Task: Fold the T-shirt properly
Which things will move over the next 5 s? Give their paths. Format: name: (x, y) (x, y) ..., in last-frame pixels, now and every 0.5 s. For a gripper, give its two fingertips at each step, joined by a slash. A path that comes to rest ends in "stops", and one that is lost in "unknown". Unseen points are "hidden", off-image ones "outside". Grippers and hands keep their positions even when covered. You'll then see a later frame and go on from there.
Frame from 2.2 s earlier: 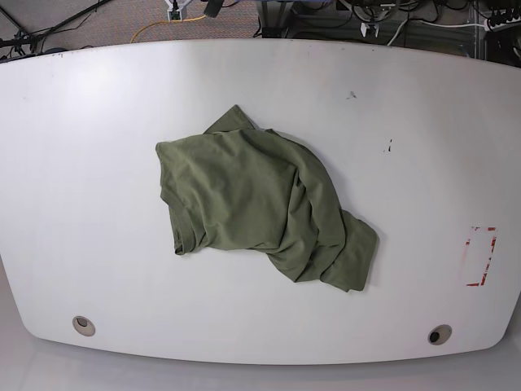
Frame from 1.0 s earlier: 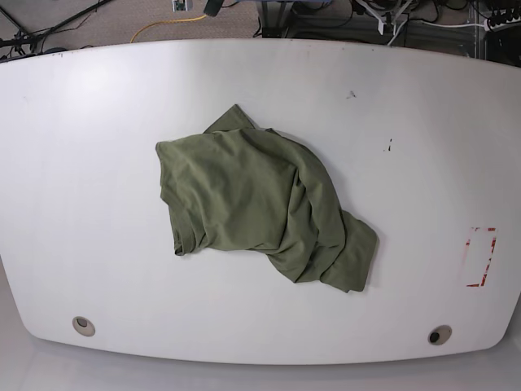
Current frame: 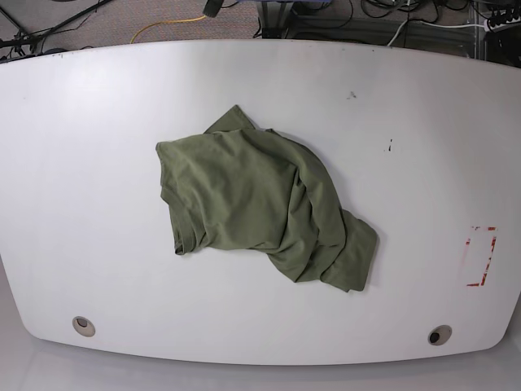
olive green T-shirt: (263, 201) (263, 201) (263, 201) (263, 201) (263, 201) (263, 201) (263, 201) (262, 196) (258, 188) (254, 182) (251, 178)
robot's left gripper: outside (416, 4)/outside (424, 19)/(393, 16) (428, 30)/(388, 27) (432, 46)/(390, 42) (432, 52)/(390, 48) (429, 68)/(388, 63) (448, 92)/(407, 89) (451, 183)/(409, 184) (414, 233)/(377, 235) (378, 241)/(342, 241)
robot's right gripper: outside outside (160, 61)/(139, 64) (167, 123)/(137, 126) (160, 174)/(128, 173) (158, 173)/(136, 165) (186, 171)/(168, 164) (173, 157)/(172, 156) (168, 135)/(167, 135) (168, 123)/(167, 123) (167, 118)/(166, 117)

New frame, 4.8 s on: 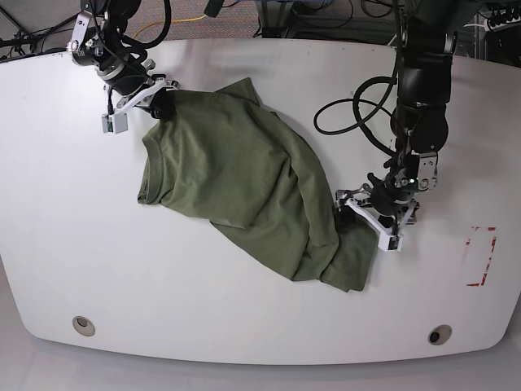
olive green T-shirt: (252, 179) (249, 175) (254, 176) (276, 203) (287, 239) (273, 298) (278, 256) (289, 199) (294, 176) (295, 172) (296, 171)
robot's left gripper: (386, 239)/(350, 240) (365, 238)/(360, 238) (411, 247)/(409, 247) (444, 258)/(442, 258) (473, 320)/(471, 320) (512, 351)/(510, 351) (489, 271)/(487, 271) (465, 173)/(463, 173) (457, 135)/(456, 134) (468, 136)/(433, 120) (478, 168)/(445, 162)
robot's right gripper: (168, 119)/(167, 119) (163, 118)/(162, 117) (127, 144)/(126, 144) (112, 211)/(111, 211) (114, 288)/(113, 288) (74, 366)/(73, 366) (80, 279)/(79, 279) (111, 175)/(110, 174) (122, 135)/(121, 135) (127, 129)/(126, 129) (128, 130)/(127, 130)

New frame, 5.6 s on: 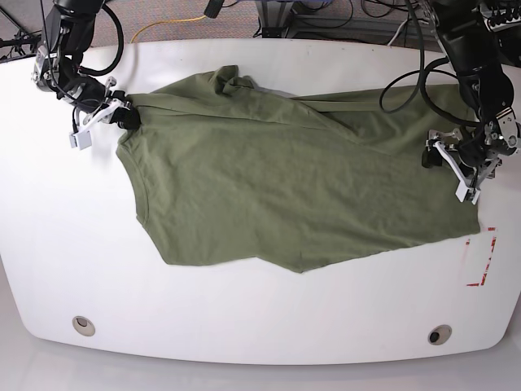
olive green T-shirt: (296, 170) (297, 170) (302, 170) (302, 169) (302, 170) (302, 171) (302, 171) (303, 172) (310, 168) (317, 162) (322, 159)
robot's left gripper: (460, 180)/(428, 173) (449, 173)/(438, 170) (452, 171)/(448, 170) (452, 166)/(452, 165) (468, 175)/(448, 169) (446, 171)/(440, 169) (451, 177)/(451, 177) (464, 155)/(464, 155) (492, 97)/(491, 96) (500, 69)/(499, 69) (493, 73)/(492, 73)
robot's right gripper: (134, 130)/(133, 130) (133, 131)/(133, 130) (134, 131)/(133, 131) (134, 131)/(133, 131) (135, 131)/(135, 131) (138, 134)/(137, 134) (137, 135)/(137, 135) (137, 135)/(136, 135) (138, 135)/(137, 135) (144, 131)/(143, 131) (150, 136)/(139, 134)

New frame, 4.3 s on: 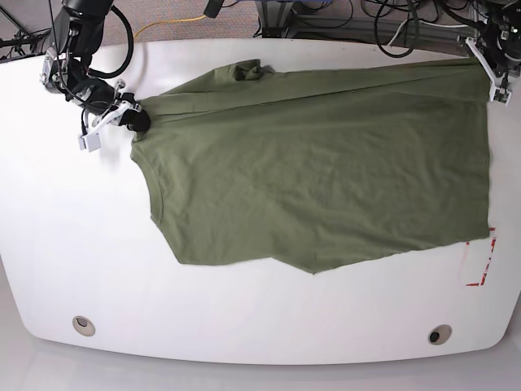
olive green T-shirt: (316, 164) (320, 160) (326, 158) (326, 158) (326, 158) (325, 156) (319, 168) (312, 188) (313, 242) (304, 314) (297, 319)
robot's left gripper: (495, 77)/(494, 76) (498, 71)/(497, 71) (495, 71)/(494, 71) (494, 71)/(494, 71) (489, 73)/(488, 73) (490, 75)/(489, 75) (499, 127)/(498, 127) (493, 217)/(492, 217) (474, 324)/(472, 323) outside outside
robot's right gripper: (142, 132)/(141, 132) (145, 132)/(145, 132) (149, 129)/(132, 123) (159, 104)/(146, 98) (174, 107)/(166, 105) (174, 92)/(173, 92) (153, 101)/(152, 102) (128, 176)/(127, 176) (104, 269)/(103, 268) (64, 372)/(63, 372) (55, 362)/(53, 362)

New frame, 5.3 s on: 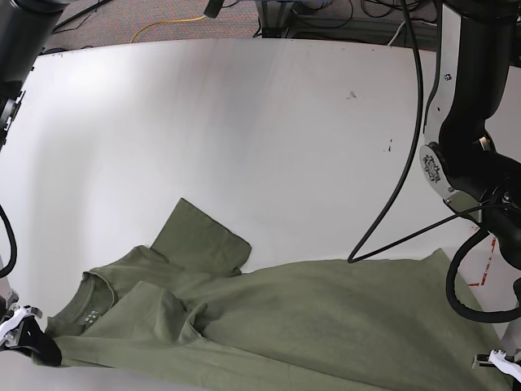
olive green T-shirt: (293, 323) (278, 334) (281, 338) (266, 306) (262, 258) (266, 212) (272, 195) (281, 197) stops
robot's left gripper: outside outside outside (487, 379)/(485, 379) (450, 266)/(449, 265) (441, 158)/(440, 158) (468, 122)/(468, 122) (482, 157)/(481, 157) (483, 160)/(482, 159) (476, 162)/(475, 161) (479, 159)/(478, 158)
robot's right gripper: (53, 366)/(52, 366) outside outside (59, 339)/(58, 339) (87, 244)/(86, 244) (116, 159)/(116, 159) (119, 132)/(118, 132) (129, 191)/(124, 190) (147, 146)/(129, 143) (180, 136)/(160, 132) (185, 131)/(184, 130)

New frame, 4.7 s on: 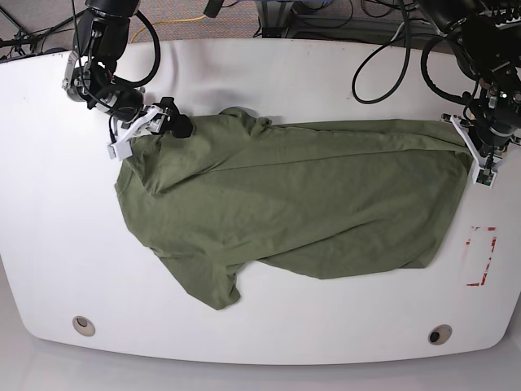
olive green T-shirt: (283, 198) (283, 197) (280, 185) (278, 168) (276, 164) (273, 179) (271, 190) (269, 193) stops
robot's left gripper: (478, 161)/(477, 161) (477, 157)/(476, 156) (474, 141)/(473, 141) (468, 108)/(467, 107) (473, 116)/(472, 115) (467, 178)/(467, 177) (451, 207)/(451, 207) (442, 207)/(429, 203) (461, 207)/(429, 194) (445, 197)/(420, 187) (463, 186)/(433, 176)
robot's right gripper: (186, 138)/(168, 134) (184, 128)/(183, 128) (168, 86)/(168, 86) (149, 43)/(149, 43) (150, 71)/(149, 71) (138, 121)/(137, 121) (128, 151)/(127, 151) (125, 163)/(114, 154) (120, 129)/(99, 124) (133, 126)/(110, 127) (134, 126)/(114, 126)

